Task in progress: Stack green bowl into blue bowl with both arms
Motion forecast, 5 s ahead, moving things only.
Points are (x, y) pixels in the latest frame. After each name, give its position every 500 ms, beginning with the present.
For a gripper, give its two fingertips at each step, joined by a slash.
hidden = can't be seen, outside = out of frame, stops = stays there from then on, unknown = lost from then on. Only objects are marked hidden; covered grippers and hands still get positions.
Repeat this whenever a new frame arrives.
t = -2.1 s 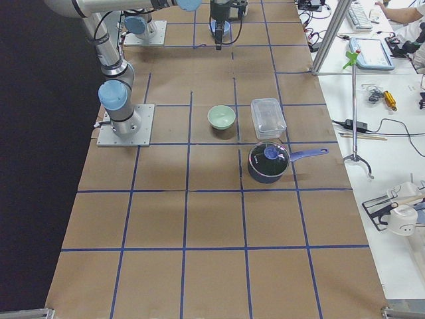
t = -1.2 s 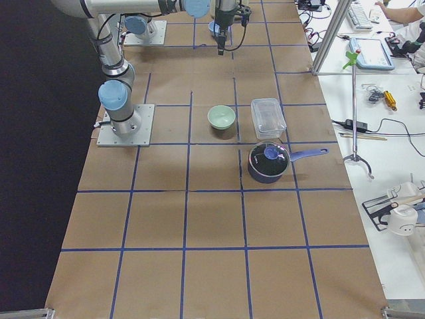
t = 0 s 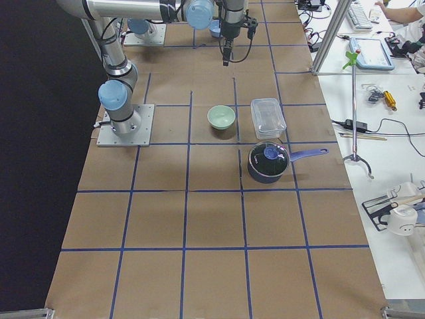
green bowl: (221, 117) (221, 117) (221, 117) (221, 117) (221, 117) (222, 117) (225, 116) (233, 99) (236, 76) (237, 66) (238, 61)
blue bowl: (220, 28) (220, 28) (221, 29) (222, 29) (230, 43) (238, 57) (237, 64) (237, 66) hidden hidden hidden
left gripper: (225, 66)/(226, 63) (226, 86)/(227, 83) (226, 106)/(227, 102) (226, 126)/(228, 122) (224, 130)/(225, 125) (222, 130)/(223, 126) (224, 127)/(225, 124) (232, 111)/(234, 108) (235, 88)/(236, 85) (236, 77)/(237, 74) (236, 71)/(237, 68)
right gripper: outside outside outside (222, 36)/(223, 32) (229, 51)/(229, 47) (234, 64)/(235, 61) (230, 64)/(232, 61) (229, 39)/(230, 36) outside outside outside

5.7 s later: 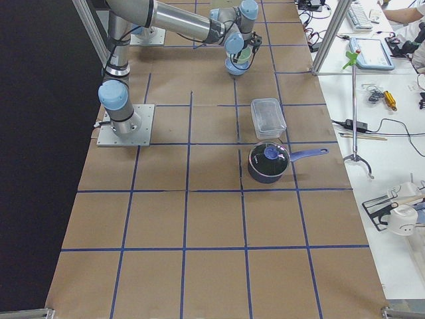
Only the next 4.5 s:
green bowl: (240, 54) (239, 59) (238, 61) stops
left gripper: (236, 62)/(237, 59) (236, 66)/(237, 63) (236, 66)/(238, 63) (238, 64)/(239, 61) (228, 61)/(229, 58) (219, 58)/(220, 55) (215, 54)/(216, 51) stops

